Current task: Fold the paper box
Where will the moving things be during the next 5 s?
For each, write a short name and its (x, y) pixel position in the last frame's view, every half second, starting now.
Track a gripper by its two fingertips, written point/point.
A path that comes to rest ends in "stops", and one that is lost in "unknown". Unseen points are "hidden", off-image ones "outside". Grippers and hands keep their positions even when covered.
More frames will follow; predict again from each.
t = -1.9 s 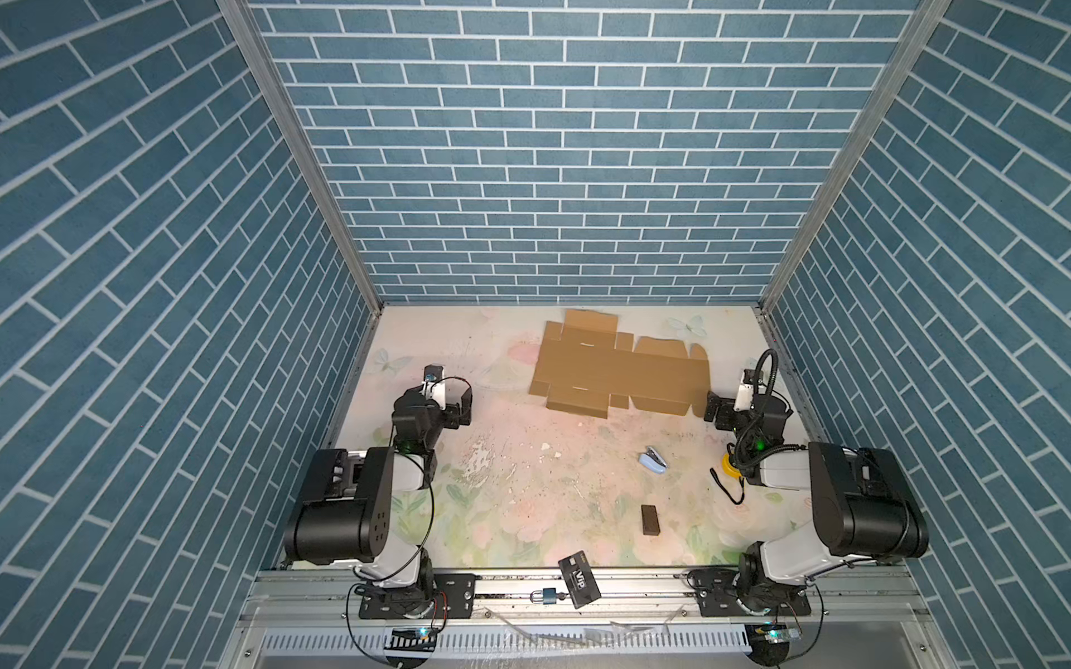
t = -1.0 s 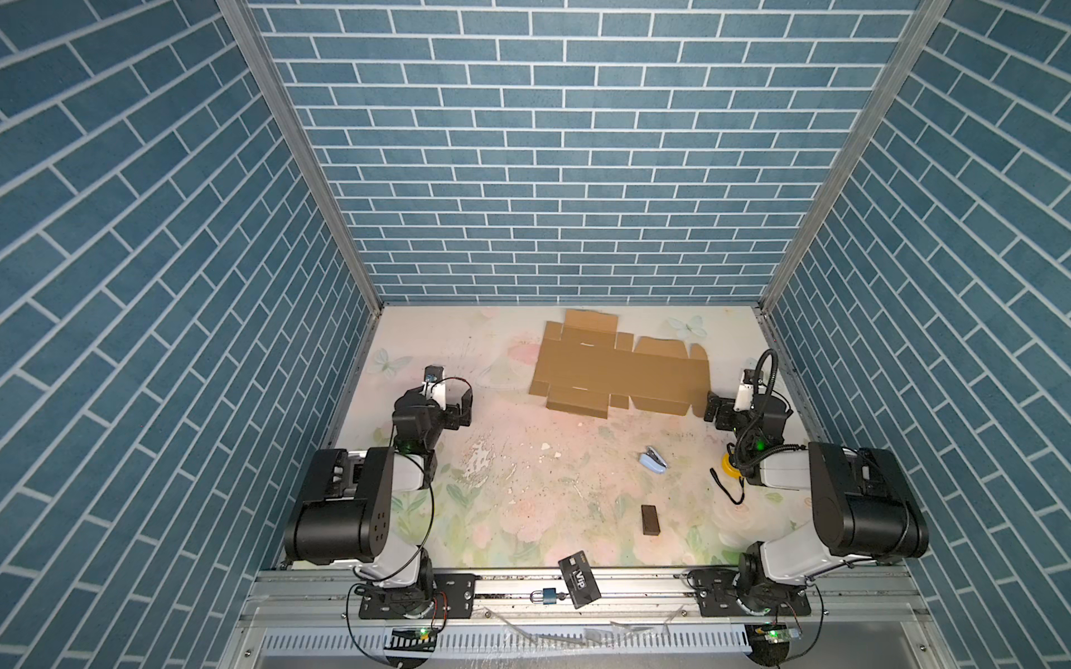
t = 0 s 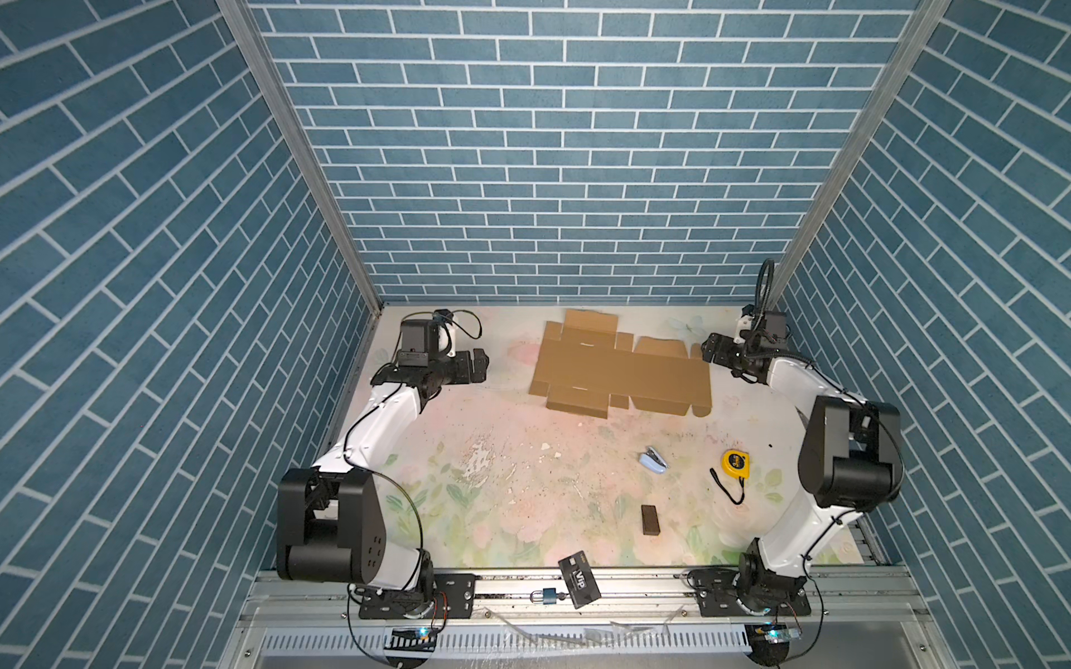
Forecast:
brown cardboard box blank: (616, 368) (616, 368) (611, 369) (598, 371) (582, 370) (554, 390) (546, 418) stops
left gripper: (489, 356)/(480, 350) (486, 363)/(479, 354) (480, 366)/(474, 355) (479, 365)/(471, 353) (473, 363)/(466, 353) (468, 358)/(463, 347) (471, 383)/(467, 367) (473, 399)/(467, 381) (476, 404)/(469, 387) stops
right gripper: (701, 346)/(711, 334) (698, 340)/(709, 329) (686, 343)/(694, 336) (680, 358)/(685, 353) (667, 364)/(672, 360) (644, 374)/(647, 370) (637, 386)/(640, 381) (640, 403)/(644, 394) (642, 415)/(647, 403) (636, 413)/(641, 404) (631, 412)/(636, 404)

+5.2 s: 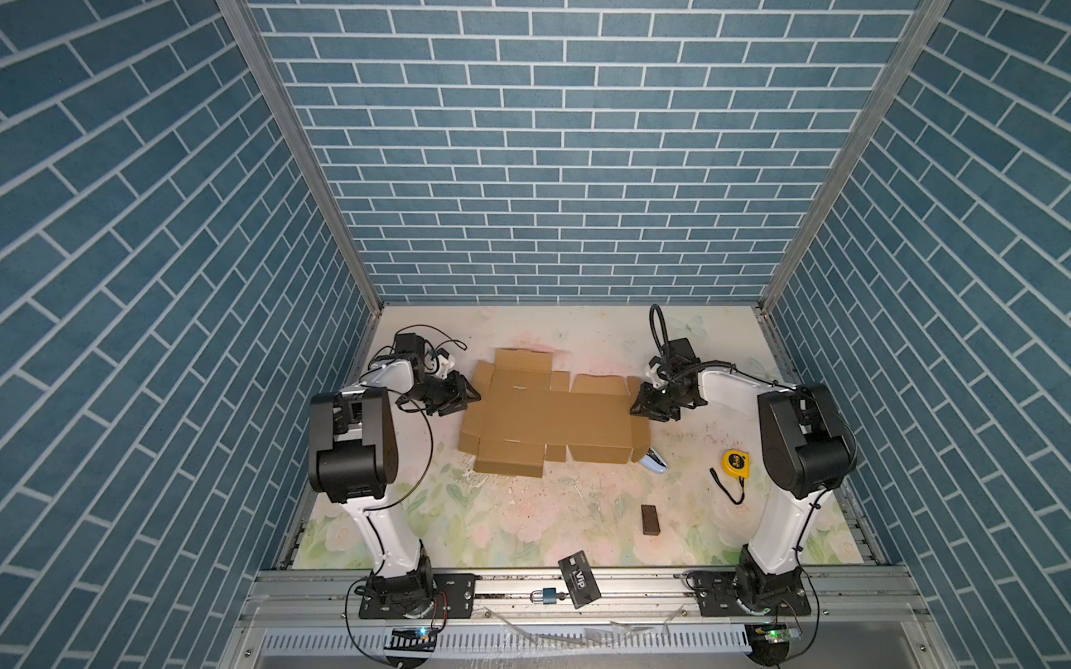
brown cardboard box blank: (549, 415) (549, 415) (548, 413) (540, 410) (531, 405) (522, 401) stops
left gripper: (480, 398)/(475, 391) (475, 402)/(471, 397) (471, 406)/(466, 399) (473, 393)/(468, 388) (476, 377)/(472, 373) (480, 361)/(476, 358) (480, 359)/(477, 356) (482, 362)/(478, 359) (483, 364)/(480, 361) (486, 361)/(483, 357) (489, 356)/(486, 352)
right gripper: (629, 411)/(634, 405) (628, 410)/(631, 405) (625, 407)/(630, 402) (614, 382)/(619, 377) (601, 352)/(605, 347) (588, 322)/(592, 317) (558, 333)/(564, 323) stops

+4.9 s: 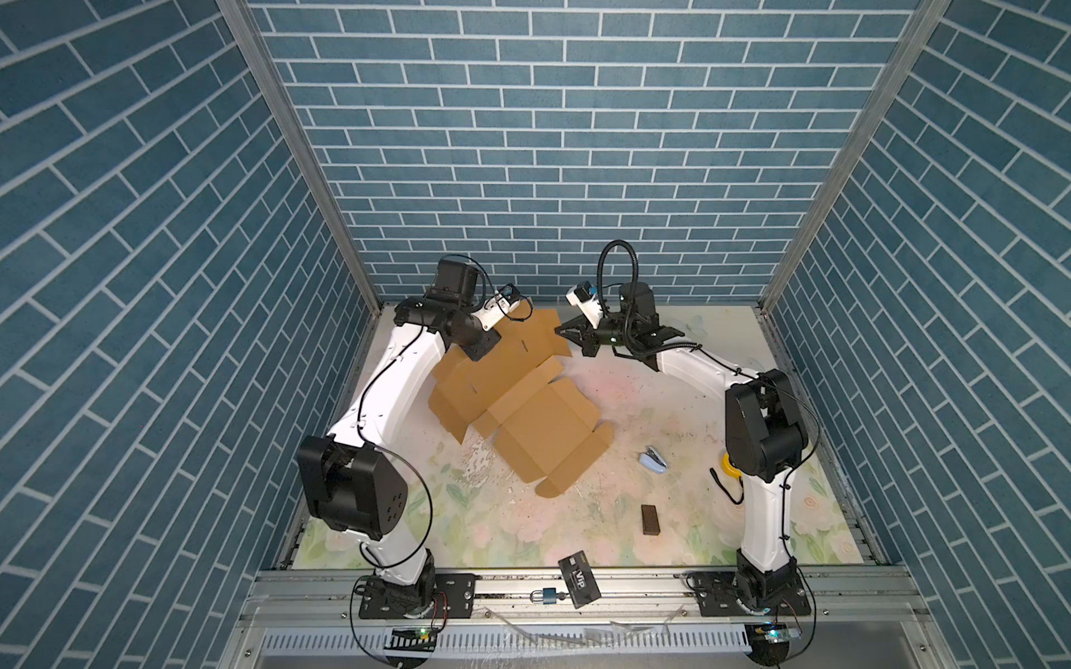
left gripper: (490, 355)/(487, 351) (485, 360)/(482, 356) (489, 361)/(485, 358) (490, 366)/(487, 363) (486, 377)/(483, 374) stops
right gripper: (554, 331)/(557, 328) (556, 334)/(559, 331) (556, 336)/(559, 333) (554, 338)/(561, 329) (557, 355)/(559, 346) (548, 373)/(551, 366) (547, 374)/(549, 368) (552, 365)/(556, 359) (552, 363)/(557, 358) (545, 370)/(549, 365) (541, 376)/(544, 371)

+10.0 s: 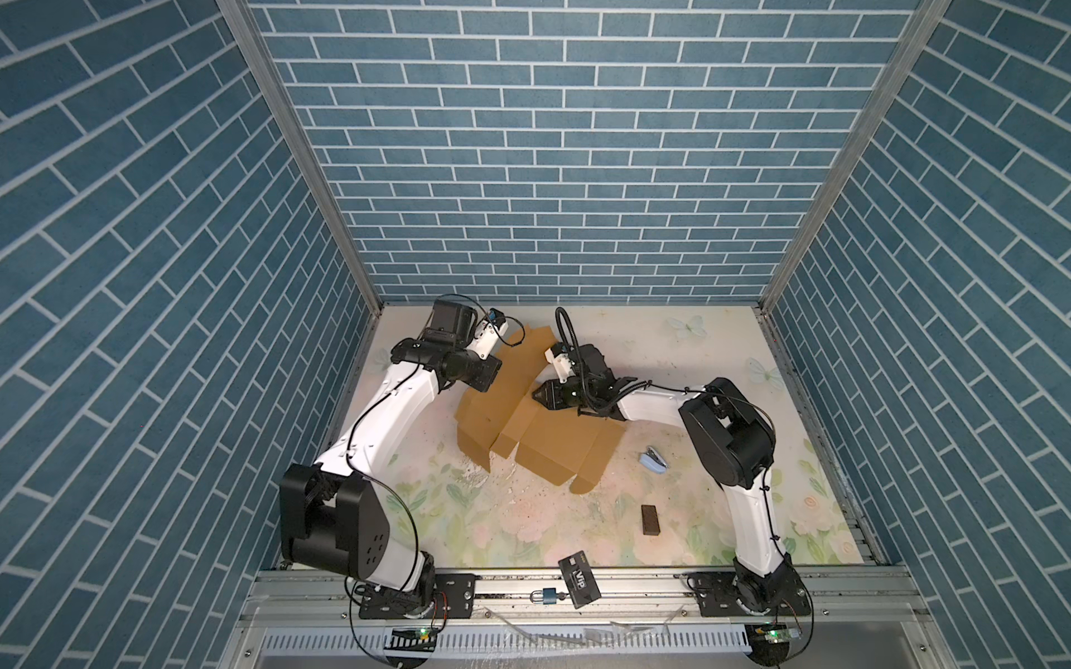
brown cardboard box blank: (537, 413) (537, 418) (537, 418) (537, 418) (537, 418) (539, 418) (546, 417) (543, 419) (535, 428) (524, 445) (519, 457)
left gripper: (494, 386)/(490, 383) (500, 388)/(497, 385) (500, 388)/(497, 385) (500, 388)/(497, 385) (500, 388)/(497, 385) (502, 387)/(499, 383) (510, 381)/(507, 378) (519, 377)/(517, 374) (519, 386)/(519, 381) (515, 395)/(515, 390) (512, 400)/(512, 395)
right gripper: (530, 396)/(534, 391) (544, 361)/(546, 356) (542, 318)/(544, 314) (525, 323)/(527, 319) (523, 342)/(525, 337) (527, 353)/(531, 348) (570, 353)/(574, 348) (614, 354)/(617, 348) (605, 362)/(615, 350) (590, 374)/(600, 359) (594, 405)/(597, 388)

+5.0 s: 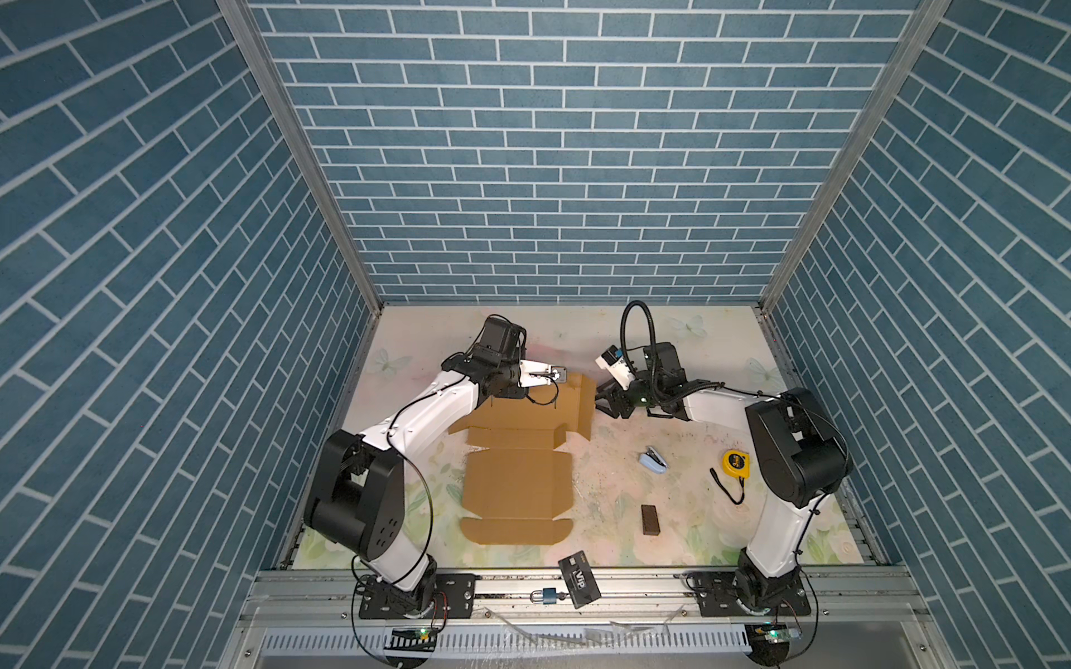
left gripper: (512, 400)/(512, 395) (512, 399)/(512, 394) (511, 398)/(511, 393) (509, 399)/(509, 394) (506, 402)/(506, 397) (503, 403)/(503, 398) (500, 408)/(500, 403) stops
right gripper: (594, 405)/(597, 388) (575, 409)/(582, 392) (557, 405)/(567, 390) (546, 408)/(558, 393) (544, 409)/(558, 395) (545, 405)/(560, 391) (544, 408)/(559, 393) (541, 408)/(556, 393) (541, 411)/(556, 395) (534, 408)/(547, 393) (537, 405)/(547, 390)

